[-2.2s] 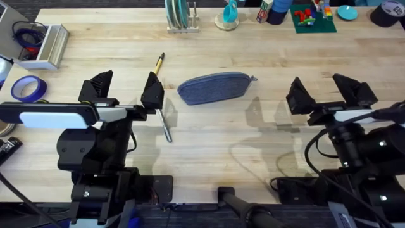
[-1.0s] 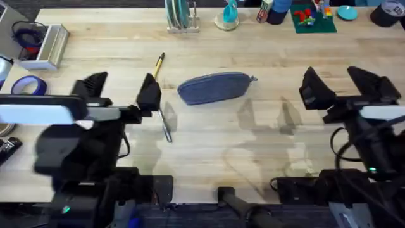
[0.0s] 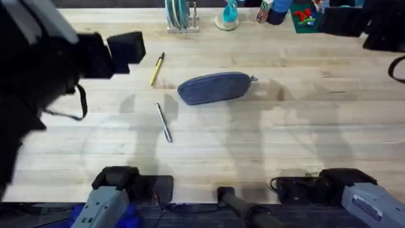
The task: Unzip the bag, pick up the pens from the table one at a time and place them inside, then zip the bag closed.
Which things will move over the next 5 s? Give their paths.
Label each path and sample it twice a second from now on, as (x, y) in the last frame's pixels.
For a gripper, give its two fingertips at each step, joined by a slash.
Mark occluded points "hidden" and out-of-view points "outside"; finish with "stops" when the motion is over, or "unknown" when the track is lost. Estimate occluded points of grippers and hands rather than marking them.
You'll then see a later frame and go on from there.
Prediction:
robot's left gripper: (82, 37)/(129, 37) (99, 28)/(142, 29) (104, 40)/(145, 40) (135, 35)/(168, 51) (156, 50)/(172, 74) (168, 57)/(176, 82) (173, 68)/(177, 89) (176, 66)/(180, 88) (189, 70)/(190, 94) (189, 71)/(190, 93) (190, 81)/(190, 82)
robot's right gripper: (324, 21)/(365, 26) (316, 23)/(355, 27) stops

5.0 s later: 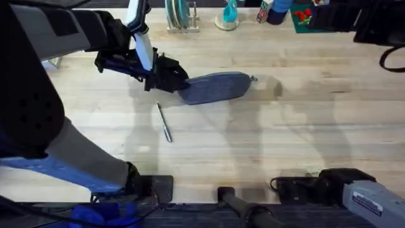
robot's right gripper: (315, 21)/(353, 26) (315, 21)/(353, 26) (313, 29)/(351, 32) (301, 54)/(337, 40) (292, 70)/(317, 45) (280, 78)/(295, 52) (271, 67)/(283, 42) (266, 64)/(278, 38) (259, 70)/(268, 45) (258, 81)/(263, 56) (257, 89)/(257, 64)

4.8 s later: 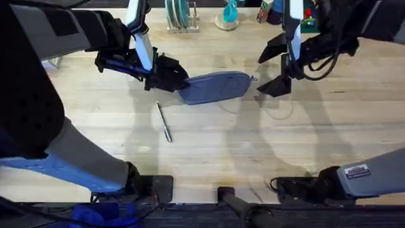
robot's right gripper: (257, 87)/(259, 62) (259, 95)/(256, 70) (257, 95)/(253, 70) (253, 94)/(249, 70) (252, 93)/(248, 72) (249, 85)/(249, 80) (249, 81)/(249, 81) (249, 81)/(249, 81) (251, 81)/(251, 81) (254, 74)/(254, 74) (250, 72)/(250, 72)

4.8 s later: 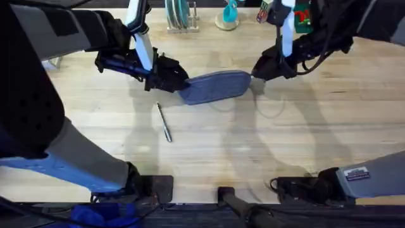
robot's right gripper: (252, 72)/(252, 72) (245, 68)/(245, 68) (233, 70)/(233, 70) (222, 71)/(222, 71) (212, 73)/(212, 73) (205, 74)/(205, 74) (201, 75)/(201, 75) (201, 75)/(201, 74) (198, 76)/(198, 76) (198, 76)/(198, 76) (193, 91)/(194, 65)

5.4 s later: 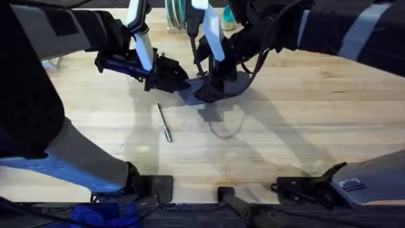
robot's left gripper: (190, 82)/(190, 82) (189, 70)/(190, 94) (189, 70)/(190, 94) (185, 74)/(187, 96) (172, 59)/(175, 78) (164, 47)/(168, 65) (139, 34)/(157, 62) (106, 42)/(142, 70) (105, 45)/(141, 72) stops
robot's right gripper: (193, 93)/(194, 63) (193, 90)/(195, 60) (196, 86)/(199, 57) (195, 76)/(201, 47) (205, 61)/(217, 27) (224, 61)/(242, 24) (233, 59)/(253, 21) (265, 25)/(266, 25) (265, 36)/(265, 36) (261, 42)/(261, 42) (257, 46)/(257, 46)

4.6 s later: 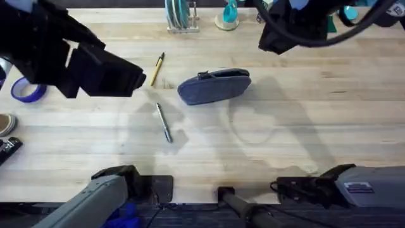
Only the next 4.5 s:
robot's right gripper: (259, 44)/(259, 44) (256, 47)/(256, 47) (249, 55)/(249, 55) (244, 61)/(244, 61) (239, 70)/(239, 70) (236, 75)/(236, 75) (233, 81)/(233, 81) (233, 81)/(233, 81) (233, 83)/(233, 83) (234, 93)/(230, 72)

